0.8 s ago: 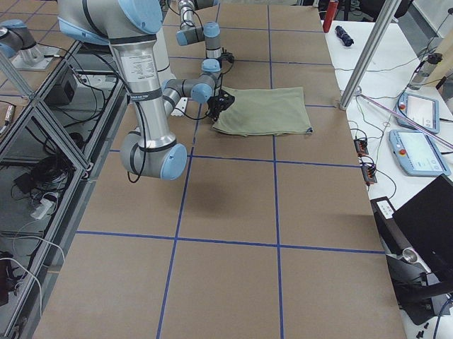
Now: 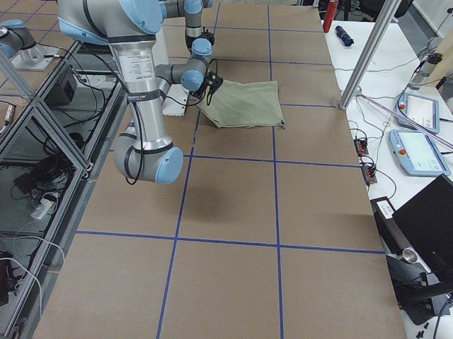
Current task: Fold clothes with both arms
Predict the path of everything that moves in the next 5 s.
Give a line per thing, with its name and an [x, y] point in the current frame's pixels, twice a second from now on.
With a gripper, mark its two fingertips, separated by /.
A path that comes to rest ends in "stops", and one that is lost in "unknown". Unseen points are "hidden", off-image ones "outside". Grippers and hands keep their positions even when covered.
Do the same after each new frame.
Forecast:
olive green garment: [243, 103] [242, 103] [246, 103] [250, 103] [253, 103] [255, 103] stops
robot's left gripper: [195, 72]/[195, 72] [200, 67]/[200, 67] [225, 69]/[226, 69] [250, 74]/[251, 75] [265, 76]/[265, 76] [276, 73]/[280, 75] [278, 64]/[283, 69] [278, 38]/[281, 43] [278, 7]/[276, 15] outside outside
robot's right gripper: [200, 98]/[199, 99] [207, 97]/[207, 97] [229, 97]/[228, 97] [250, 101]/[250, 102] [267, 104]/[266, 104] [280, 105]/[274, 113] [288, 100]/[280, 113] [293, 113]/[287, 128] [291, 142]/[291, 160] [268, 190]/[273, 212] [257, 202]/[262, 226]

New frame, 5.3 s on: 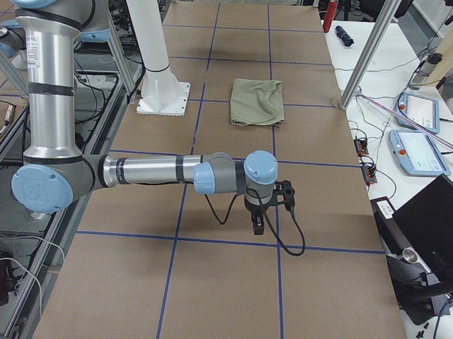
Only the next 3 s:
robot's right gripper: [254, 205]/[257, 229] [254, 205]/[254, 230] [249, 211]/[247, 236] [245, 215]/[242, 239] stops

